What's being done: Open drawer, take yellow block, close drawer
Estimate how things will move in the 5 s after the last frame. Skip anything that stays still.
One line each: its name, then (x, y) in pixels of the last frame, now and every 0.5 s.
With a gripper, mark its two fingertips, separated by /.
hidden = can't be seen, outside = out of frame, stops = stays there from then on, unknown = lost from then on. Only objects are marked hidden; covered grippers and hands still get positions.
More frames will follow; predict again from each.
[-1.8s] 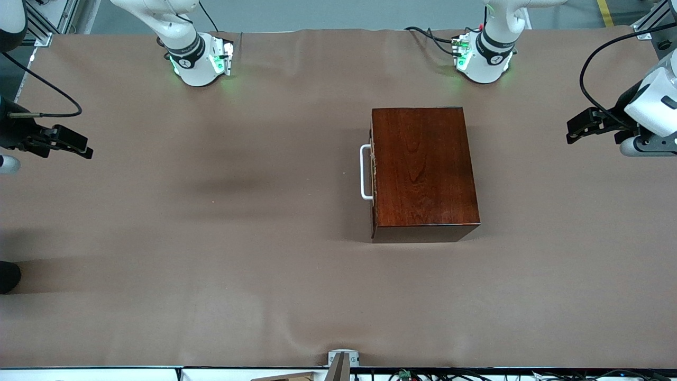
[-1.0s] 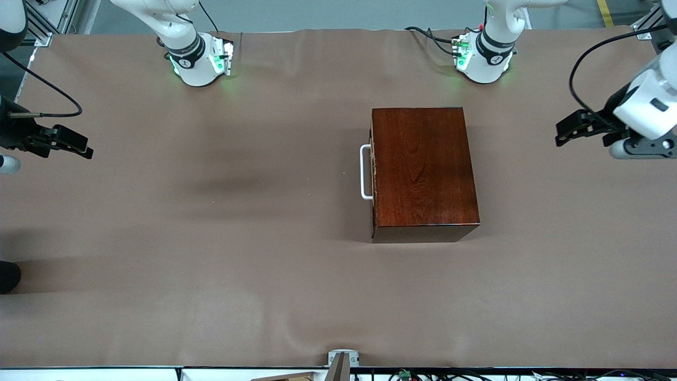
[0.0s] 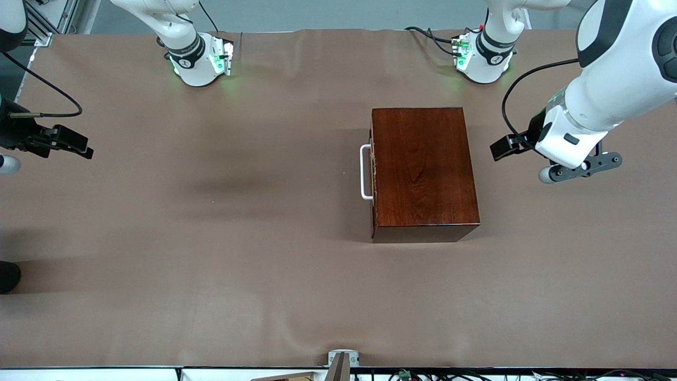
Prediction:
wooden drawer with white handle: (415, 171) (415, 171) (415, 171) (415, 171) (415, 171) (415, 171) (415, 171) (415, 171) (415, 171) (405, 172) (399, 173)
robot's left gripper: (495, 157)/(534, 148) (499, 178)/(534, 165) (461, 198)/(492, 179) (369, 182)/(400, 165) (314, 168)/(345, 158) (329, 168)/(359, 165) (338, 168)/(367, 164) (336, 173)/(365, 168) (334, 179)/(363, 173) (323, 181)/(352, 174) (317, 180)/(346, 173)

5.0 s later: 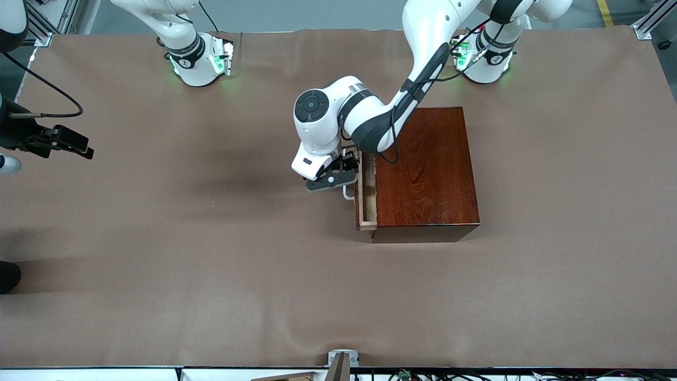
wooden drawer with white handle: (399, 173) (391, 173) (383, 173) (375, 173) (370, 173) (364, 173) stops
yellow block: hidden hidden hidden (363, 194) (357, 193) (351, 193) (347, 193) stops
robot's left gripper: (317, 180)/(346, 173) (309, 178)/(338, 173) (299, 176)/(328, 172) (294, 175)/(323, 171) (283, 171)/(313, 170) (280, 171)/(310, 170) (277, 170)/(308, 169) (272, 157)/(303, 156) (299, 174)/(333, 169) (382, 209)/(417, 198) (465, 215)/(501, 203)
robot's right gripper: (51, 154)/(91, 155) (51, 154)/(91, 155) (51, 154)/(91, 155) (51, 154)/(91, 155) (51, 154)/(91, 155) (51, 154)/(91, 155) (51, 154)/(91, 155) (51, 154)/(91, 155) (51, 154)/(91, 155) (65, 156)/(106, 155) (123, 143)/(155, 157)

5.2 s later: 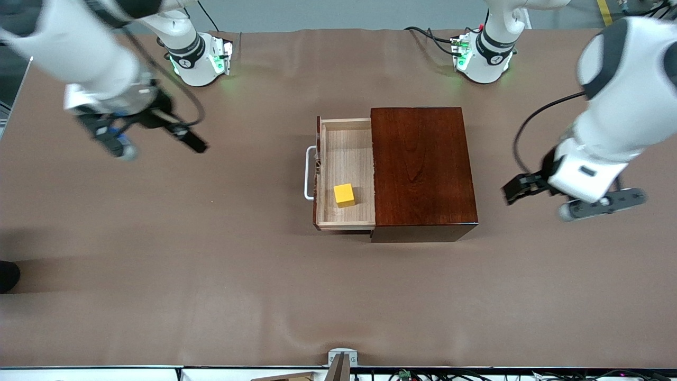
yellow block: (344, 195) (344, 195) (344, 195) (344, 195) (344, 195) (339, 190) (328, 181) (313, 173) (240, 189) (180, 208) (188, 215)
robot's left gripper: (509, 201)/(548, 193) (551, 172)/(594, 169) (562, 156)/(606, 155) (569, 151)/(613, 150) (576, 147)/(621, 146) (577, 147)/(622, 146) (577, 147)/(622, 146) (576, 147)/(622, 147) (570, 149)/(615, 149) (536, 150)/(579, 145) (447, 147)/(484, 135)
robot's right gripper: (177, 126)/(204, 149) (271, 128)/(282, 161) (327, 145)/(334, 175) (337, 166)/(342, 195) (340, 174)/(345, 202) (342, 181)/(346, 205) (340, 183)/(343, 199) (309, 163)/(316, 182) (232, 181)/(247, 194) (168, 204)/(185, 210) (178, 213)/(194, 214)

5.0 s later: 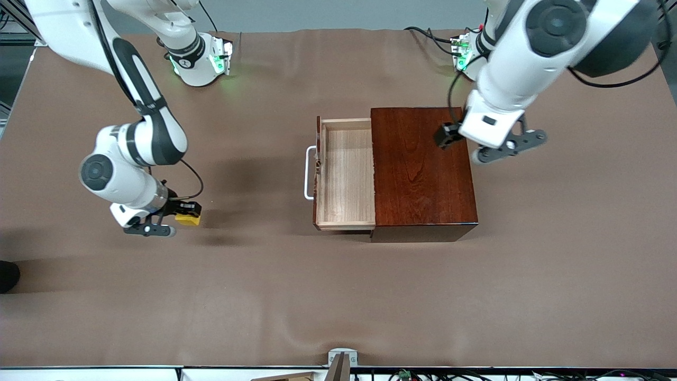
wooden drawer with white handle: (359, 173) (359, 173) (359, 173) (359, 173) (359, 173) (359, 173) (359, 172) (360, 172) (361, 171) (379, 172) (397, 173)
yellow block: (188, 216) (200, 220) (200, 227) (199, 239) (201, 242) stops
robot's left gripper: (444, 146)/(481, 134) (370, 137)/(403, 120) (307, 156)/(332, 135) (302, 169)/(317, 141) (301, 182)/(302, 151) (298, 181)/(301, 153) (310, 180)/(313, 152) (312, 177)/(314, 149) (313, 177)/(315, 148) (332, 181)/(332, 153) (339, 183)/(339, 154)
robot's right gripper: (179, 213)/(196, 214) (192, 218)/(207, 218) (192, 226)/(207, 227) (191, 236)/(207, 237) (193, 238)/(209, 239) (193, 243)/(209, 244) (181, 240)/(206, 245) (132, 220)/(161, 225) (85, 174)/(119, 180) (64, 147)/(101, 152) (54, 145)/(92, 147)

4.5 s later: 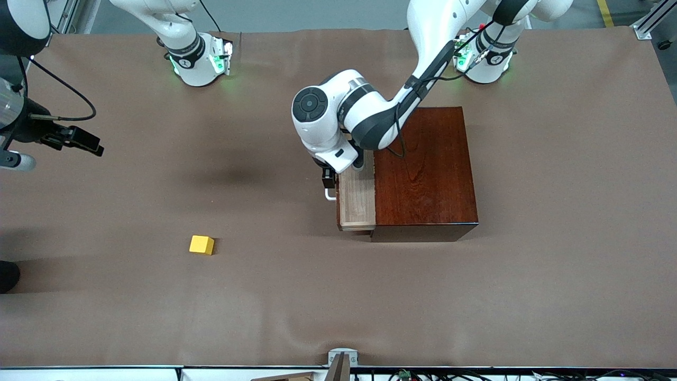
wooden drawer with white handle: (381, 173) (398, 173) (409, 172) stops
robot's left gripper: (332, 181)/(333, 153) (340, 183)/(340, 154) (370, 186)/(367, 157) (371, 186)/(368, 157) (370, 186)/(367, 155) (427, 220)/(426, 185) (507, 238)/(512, 201) (567, 203)/(584, 170) (572, 179)/(602, 158) (580, 157)/(620, 148) (580, 134)/(625, 133)

